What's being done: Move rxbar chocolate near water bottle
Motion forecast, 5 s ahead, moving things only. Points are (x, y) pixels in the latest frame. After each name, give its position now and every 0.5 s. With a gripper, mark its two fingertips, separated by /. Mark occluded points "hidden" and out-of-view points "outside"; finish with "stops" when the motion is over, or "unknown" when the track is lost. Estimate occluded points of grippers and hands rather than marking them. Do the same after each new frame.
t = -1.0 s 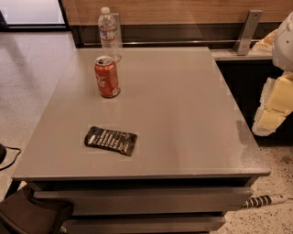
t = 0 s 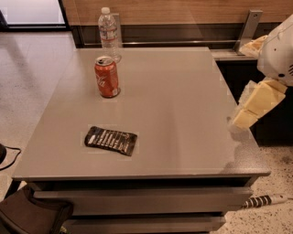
white robot gripper with yellow fingers: (232, 128)/(241, 50) (199, 131)/(218, 61) (166, 130)/(190, 65) (152, 134)/(175, 68) (144, 141)/(167, 75) (130, 150)/(155, 89) (122, 158)/(146, 98) (116, 166)/(140, 105) (110, 156)/(129, 115) (112, 146)/(122, 122) (112, 141)/(119, 124)

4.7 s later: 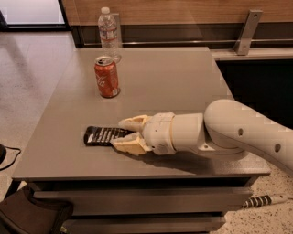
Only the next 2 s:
black RXBAR chocolate bar: (109, 137) (109, 136) (111, 132) (113, 128) (113, 128)
white robot gripper with yellow fingers: (112, 142)/(120, 124) (111, 141)/(119, 124) (116, 125)/(120, 116) (123, 104)/(124, 101) (125, 98)/(126, 96)

